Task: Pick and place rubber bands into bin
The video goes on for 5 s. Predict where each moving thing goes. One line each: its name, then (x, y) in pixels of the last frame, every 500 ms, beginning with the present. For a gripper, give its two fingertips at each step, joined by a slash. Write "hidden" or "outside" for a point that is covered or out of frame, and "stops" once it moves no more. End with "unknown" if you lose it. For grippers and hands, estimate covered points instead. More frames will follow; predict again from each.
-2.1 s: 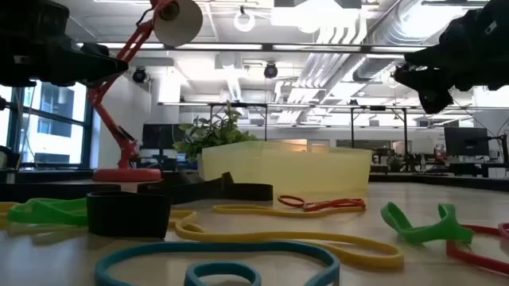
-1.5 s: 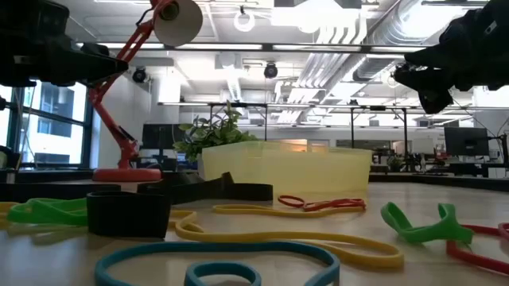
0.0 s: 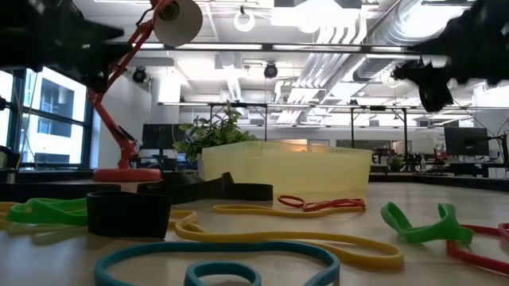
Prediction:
long black rubber band: (57, 191) (57, 191) (57, 191) (57, 191) (57, 191) (57, 191) (57, 191) (57, 191) (134, 158) (210, 124) (261, 115)
robot's left gripper: (137, 39)/(130, 26) (139, 38)/(133, 24) outside (51, 67)/(37, 61) (57, 136)/(44, 134) (85, 154)/(56, 153) (72, 189)/(48, 192) (65, 190)/(65, 190) (161, 64)/(161, 64) (243, 54)/(243, 54) (274, 100)/(274, 100)
robot's right gripper: (401, 45)/(393, 65) outside/(410, 11) outside (346, 28)/(343, 46) (382, 32)/(376, 44) (422, 30)/(412, 47) (424, 26)/(417, 40) (423, 29)/(417, 39) (417, 29)/(412, 38) (407, 24)/(405, 34) (399, 22)/(398, 31)

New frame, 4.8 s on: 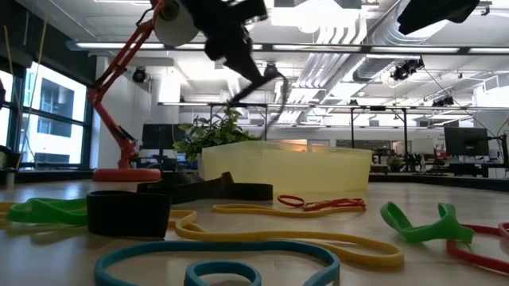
long black rubber band: (256, 103) (267, 132) (320, 187) stops
long black rubber band: (191, 188) (191, 188) (191, 188) (191, 188) (191, 188) (191, 188) (190, 188) (189, 188) (214, 152) (277, 70) (263, 103)
robot's left gripper: (265, 82)/(265, 82) (278, 109)/(278, 109) (282, 102)/(279, 103) (206, 90)/(185, 86) (188, 97)/(163, 98) (177, 158)/(146, 161) (172, 188)/(140, 191) (155, 190)/(152, 190) (186, 129)/(186, 129) (282, 30)/(282, 30) (282, 68)/(282, 68)
robot's right gripper: (401, 23)/(400, 32) (396, 18)/(396, 28) (392, 17)/(393, 27) (390, 21)/(391, 30) stops

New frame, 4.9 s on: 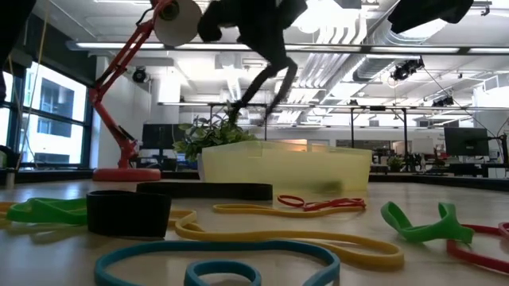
long black rubber band: (262, 97) (267, 128) (283, 160) (302, 182) stops
long black rubber band: (204, 191) (204, 191) (204, 191) (204, 191) (204, 191) (204, 191) (204, 191) (204, 191) (203, 176) (230, 120) (248, 105)
robot's left gripper: (284, 63)/(284, 63) (265, 100)/(265, 100) (267, 111)/(258, 113) (228, 96)/(203, 91) (190, 112)/(169, 107) (173, 155)/(163, 155) (154, 189)/(143, 193) (154, 193)/(152, 193) (147, 149)/(146, 149) (206, 49)/(206, 49) (246, 69)/(246, 69)
robot's right gripper: (392, 22)/(393, 31) (393, 21)/(393, 31) (404, 23)/(402, 34) (419, 20)/(416, 33) (410, 24)/(408, 33) (419, 39)/(415, 44) (420, 40)/(415, 44) (416, 38)/(413, 43) (410, 35)/(408, 40) (400, 39)/(400, 43) (391, 38)/(393, 43)

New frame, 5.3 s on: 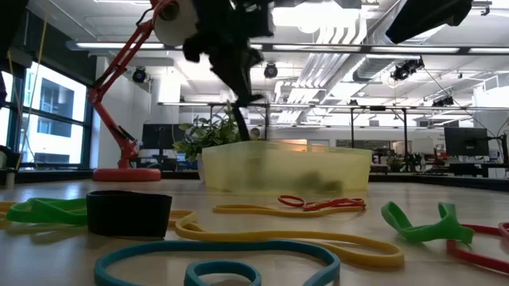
long black rubber band: (251, 133) (253, 151) (255, 169) (256, 184) stops
short wide black rubber band: (129, 214) (129, 214) (129, 214) (129, 214) (129, 214) (129, 214) (129, 214) (129, 214) (129, 214) (125, 215) (103, 219)
robot's left gripper: (250, 98)/(250, 98) (250, 126)/(250, 126) (252, 126)/(249, 126) (247, 98)/(236, 95) (218, 47)/(198, 38) (149, 53)/(104, 37) (118, 153)/(68, 152) (130, 153)/(85, 155) (126, 185)/(79, 191) (124, 207)/(76, 216) (104, 211)/(98, 213)
robot's right gripper: (390, 36)/(391, 42) (390, 36)/(392, 42) (390, 36)/(392, 42) (391, 36)/(393, 43) (393, 38)/(392, 42) (409, 46)/(405, 51) (414, 40)/(410, 46) stops

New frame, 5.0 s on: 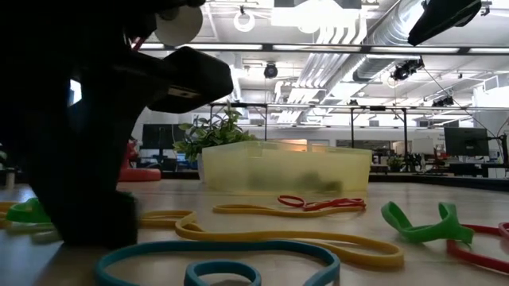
short wide black rubber band: (103, 219) (142, 159) (182, 146) (223, 134) (263, 122) (264, 145) (264, 168) (264, 182) stops
robot's left gripper: (104, 211)/(98, 213) (127, 156)/(126, 156) (212, 45)/(212, 45) (250, 93)/(250, 93) (260, 122)/(260, 122) (260, 132)/(257, 133) (258, 108)/(243, 109) (241, 35)/(226, 33) (240, 29)/(225, 26) (239, 28)/(224, 24) (233, 29)/(216, 26)
robot's right gripper: (413, 37)/(409, 44) (413, 37)/(410, 44) (412, 37)/(409, 44) (401, 33)/(401, 41) (393, 22)/(394, 32) (392, 18)/(394, 30) (433, 37)/(428, 49) outside outside outside outside

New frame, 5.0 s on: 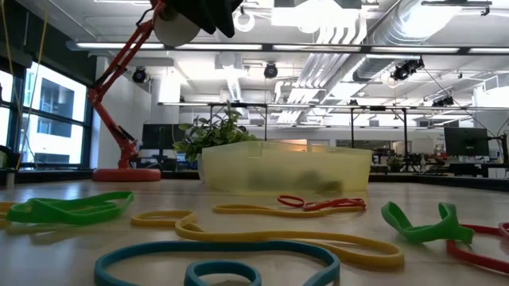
thin dark red rubber band: hidden hidden hidden (451, 88) (359, 97) (330, 122) (321, 144) (312, 167) (309, 177) (309, 180) (310, 183)
robot's left gripper: (233, 29)/(216, 26) (230, 28)/(213, 24) (225, 29)/(207, 26) (208, 38)/(189, 35) (199, 24)/(180, 19) outside outside outside outside outside outside
robot's right gripper: outside outside outside (445, 74)/(445, 74) (350, 83)/(350, 83) (318, 102)/(318, 102) (308, 136)/(308, 136) (306, 153)/(306, 153) (301, 143)/(304, 145) (317, 76)/(315, 84) (343, 80)/(333, 91)

